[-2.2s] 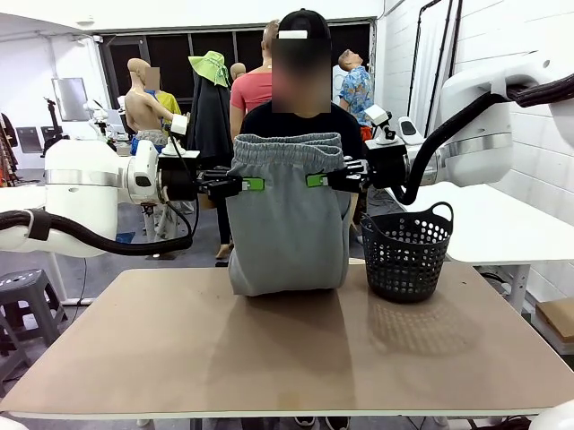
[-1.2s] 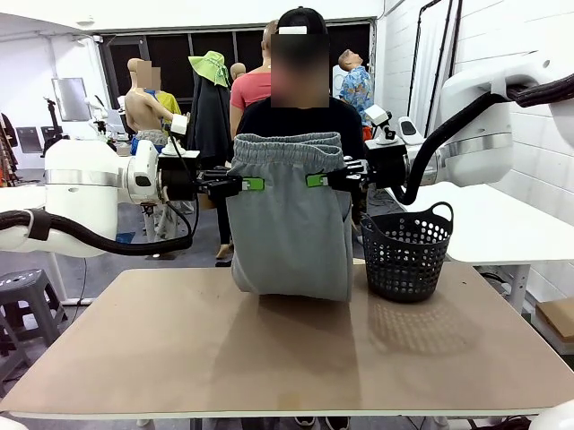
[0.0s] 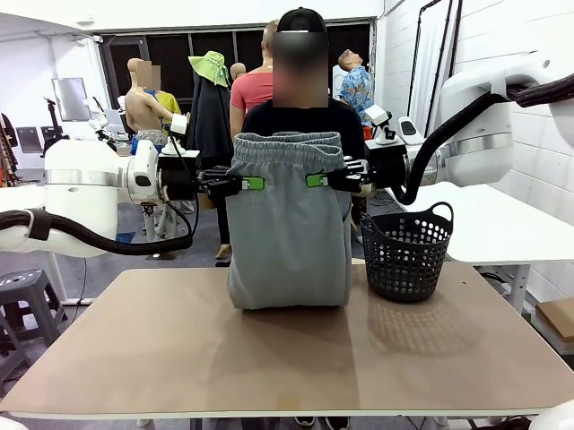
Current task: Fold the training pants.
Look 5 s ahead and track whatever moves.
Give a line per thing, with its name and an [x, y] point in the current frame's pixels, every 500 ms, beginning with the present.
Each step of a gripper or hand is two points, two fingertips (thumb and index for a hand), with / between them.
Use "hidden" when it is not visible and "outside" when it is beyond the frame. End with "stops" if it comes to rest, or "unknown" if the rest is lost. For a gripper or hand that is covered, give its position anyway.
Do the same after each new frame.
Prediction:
hand on the right: [309, 170]/[314, 179] [313, 170]/[318, 179] [315, 167]/[320, 176] [315, 160]/[314, 168] [311, 158]/[306, 165] [302, 154]/[298, 162] [300, 152]/[296, 161] [306, 165]/[303, 175] [314, 181]/[312, 192] [314, 188]/[312, 199] [315, 194]/[314, 205]

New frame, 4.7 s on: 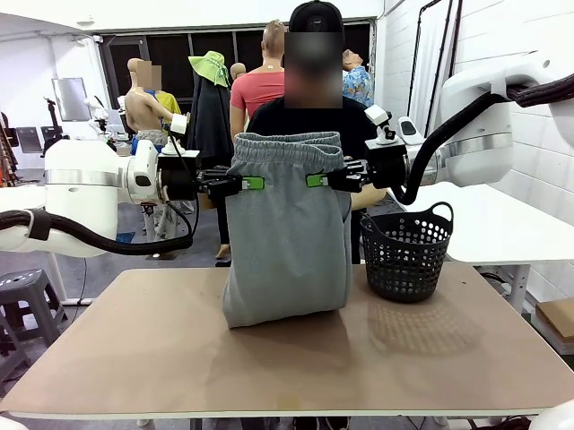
grey training pants: [287, 228] [288, 224] [289, 226] [289, 227] [290, 232] [291, 238] stops
hand on the left: [262, 175]/[257, 184] [260, 175]/[255, 184] [259, 171]/[253, 180] [254, 159]/[248, 163] [251, 148]/[244, 150] [250, 138]/[241, 139] [248, 133]/[239, 133] [248, 133]/[239, 137] [276, 135]/[278, 125] [292, 138]/[295, 134] [292, 141]/[287, 159]
hand on the right: [314, 193]/[312, 203] [315, 195]/[315, 206] [318, 180]/[321, 190] [325, 157]/[334, 159] [322, 146]/[328, 145] [316, 138]/[317, 137] [310, 136]/[307, 142] [303, 143]/[300, 167] [301, 139]/[298, 162] [300, 136]/[297, 158] [318, 124]/[303, 105]

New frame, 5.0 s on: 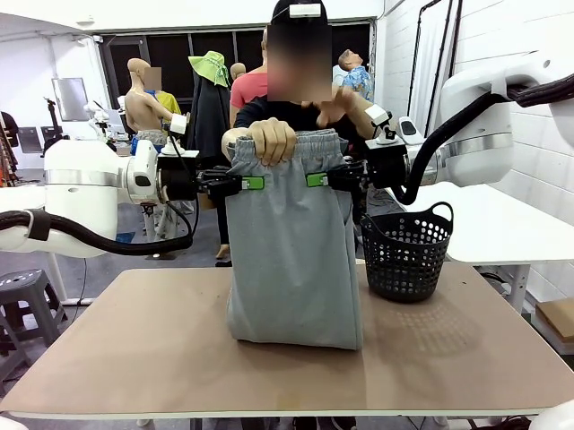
hand on the left: [292, 141]/[287, 159] [292, 141]/[286, 160] [292, 141]/[286, 160] [292, 141]/[286, 161] [292, 141]/[285, 162] [293, 142]/[287, 162] [295, 140]/[288, 161] [297, 139]/[290, 159] [300, 141]/[292, 160] [300, 140]/[293, 160] [305, 141]/[296, 160]
hand on the right: [318, 124]/[303, 105] [354, 206]/[353, 211] [369, 240]/[375, 255] [369, 240]/[374, 255] [364, 240]/[370, 255] stops
robot's left gripper: [264, 182]/[264, 181] [264, 182]/[264, 181] [264, 182]/[264, 181] [264, 182]/[264, 181] [263, 186]/[263, 180] [255, 193]/[255, 180] [247, 197]/[247, 181] [241, 194]/[239, 178] [236, 193]/[232, 177] [238, 195]/[234, 180] [246, 194]/[242, 180]
robot's right gripper: [307, 180]/[307, 181] [307, 180]/[307, 181] [307, 180]/[307, 181] [307, 180]/[307, 181] [307, 178]/[308, 183] [311, 174]/[313, 186] [312, 173]/[315, 186] [320, 169]/[322, 182] [342, 172]/[340, 186] [351, 171]/[346, 185] [348, 173]/[344, 186]

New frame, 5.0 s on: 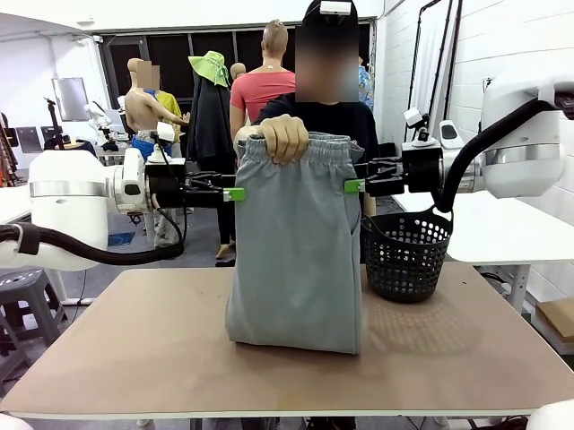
hand on the left: [305, 141]/[296, 160] [305, 141]/[296, 160] [308, 141]/[299, 160] [309, 141]/[299, 161] [309, 142]/[300, 162] [310, 141]/[300, 161] [310, 140]/[300, 160] [310, 143]/[299, 163] [310, 140]/[297, 161] [312, 137]/[295, 159] [321, 133]/[296, 158]
robot's left gripper: [246, 194]/[242, 180] [247, 190]/[243, 175] [245, 189]/[241, 174] [247, 188]/[244, 173] [253, 192]/[251, 176] [259, 194]/[260, 178] [258, 188]/[261, 174] [267, 189]/[266, 177] [272, 181]/[270, 175] [282, 183]/[275, 175] [285, 181]/[285, 171]
robot's right gripper: [348, 173]/[344, 186] [343, 178]/[341, 189] [338, 181]/[340, 190] [334, 183]/[341, 191] [325, 188]/[333, 197] [318, 183]/[323, 191] [315, 180]/[319, 189] [315, 177]/[317, 189] [311, 171]/[310, 183] [304, 172]/[304, 183] [303, 173]/[302, 182]

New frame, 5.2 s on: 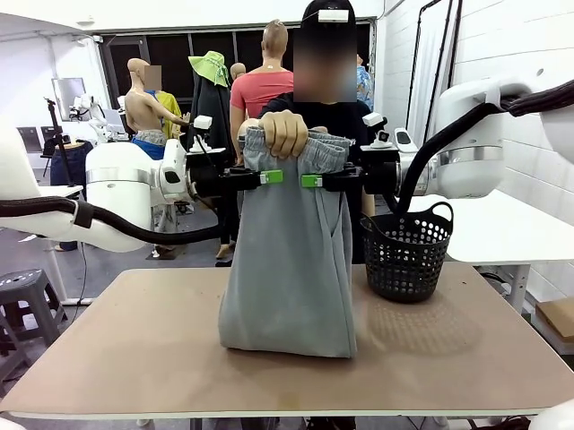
black perforated basket: [406, 254] [406, 254] [406, 254] [406, 254] [406, 254] [406, 254] [406, 254] [406, 254] [406, 254] [406, 254] [416, 243]
hand on the left: [326, 130]/[295, 157] [323, 135]/[293, 162] [325, 139]/[294, 164] [328, 133]/[300, 154] [298, 147]/[280, 162] [262, 202]/[253, 215] [279, 234]/[271, 251] [284, 242]/[277, 259] [293, 234]/[289, 251] [338, 217]/[338, 233] [386, 203]/[390, 216]
hand on the right: [363, 240]/[369, 255] [362, 240]/[367, 255] [361, 240]/[367, 255] [362, 240]/[368, 255] [364, 240]/[369, 255] [368, 241]/[373, 256] [372, 242]/[378, 257] [375, 242]/[381, 257] [392, 232]/[400, 245] [419, 216]/[433, 222] [430, 201]/[445, 203]
robot's left gripper: [284, 177]/[287, 168] [288, 185]/[288, 180] [288, 187]/[288, 186] stops
robot's right gripper: [302, 175]/[301, 181] [300, 182]/[299, 183] [300, 188]/[300, 189] stops

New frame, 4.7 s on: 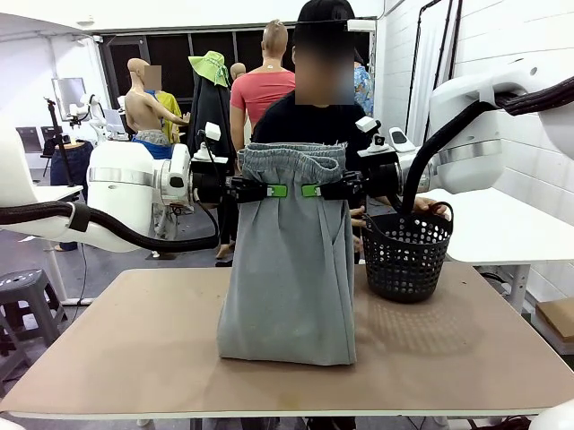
grey training pants: [289, 257] [288, 245] [286, 233] [286, 220] [287, 219] [288, 217] [285, 207] [281, 207] [280, 222] [279, 242] [278, 251]
black perforated basket: [406, 254] [423, 235] [440, 215] [456, 201] [461, 202] stops
hand on the left: [364, 210]/[367, 224] [401, 198]/[406, 211] [437, 187]/[445, 198] [469, 179]/[479, 189] [470, 184]/[478, 194] [391, 228]/[397, 238] [344, 263]/[347, 276] [343, 267]/[342, 281] [329, 255]/[326, 269] [318, 245]/[314, 258] [315, 239]/[308, 252]
hand on the right: [430, 210]/[447, 211] [430, 195]/[444, 198] [430, 181]/[442, 185] [433, 170]/[442, 175] [427, 174]/[432, 180] [378, 216]/[380, 226] [345, 244]/[347, 258] [338, 244]/[340, 258] [332, 240]/[332, 253] [327, 236]/[326, 249] [319, 231]/[314, 244]
robot's left gripper: [288, 191]/[287, 189] [288, 191]/[287, 189] [284, 184]/[284, 183] [281, 151]/[281, 150] [282, 153]/[282, 152] [282, 153]/[281, 153] [282, 135]/[282, 135] [279, 151]/[279, 151] [277, 165]/[277, 165] [276, 196]/[276, 197] [277, 210]/[276, 211]
robot's right gripper: [301, 191]/[301, 192] [301, 191]/[301, 192] [299, 183]/[299, 184] [295, 151]/[295, 152] [295, 151]/[295, 152] [293, 150]/[293, 152] [291, 134]/[291, 135] [290, 153]/[290, 154] [290, 167]/[290, 168] [292, 199]/[291, 199] [291, 212]/[291, 211]

